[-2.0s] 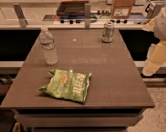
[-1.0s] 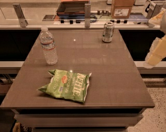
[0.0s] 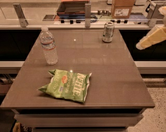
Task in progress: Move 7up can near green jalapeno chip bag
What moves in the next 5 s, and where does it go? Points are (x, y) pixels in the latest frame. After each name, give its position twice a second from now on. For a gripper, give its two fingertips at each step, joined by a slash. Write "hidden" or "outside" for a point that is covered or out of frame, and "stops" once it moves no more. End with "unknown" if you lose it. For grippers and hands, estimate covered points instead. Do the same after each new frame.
white gripper with yellow fingers: (138, 47)/(160, 10) (132, 42)/(157, 11) (130, 40)/(156, 12) (126, 37)/(152, 11) (120, 34)/(144, 12) (115, 32)/(137, 15) (110, 32)/(130, 18) (105, 32)/(124, 20) (103, 33)/(121, 21) (101, 33)/(117, 23) (101, 31)/(113, 24)

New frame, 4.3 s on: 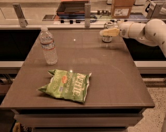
silver and green 7up can: (108, 32) (108, 32) (107, 32) (106, 32) (105, 32) (105, 32) (106, 31) (107, 30) (107, 30) (108, 34) (111, 40)
white gripper with yellow fingers: (101, 33)/(118, 22) (101, 32)/(114, 23) (101, 31)/(111, 25) (101, 30)/(108, 25) (101, 30)/(106, 26) (100, 30)/(106, 25) (101, 28)/(106, 24) (102, 27)/(108, 22) (102, 27)/(108, 22) (103, 31)/(109, 25) (106, 37)/(113, 31)

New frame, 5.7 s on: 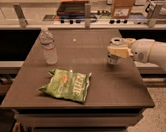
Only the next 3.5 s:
silver and green 7up can: (115, 51) (114, 56) (111, 61) (108, 64) (104, 67) (104, 67) stops
white gripper with yellow fingers: (109, 49)/(117, 41) (107, 54)/(115, 46) (104, 59)/(112, 50) (100, 63)/(108, 54) (97, 66)/(105, 56) (97, 66)/(105, 57) (96, 66)/(105, 57) (93, 75)/(111, 52)

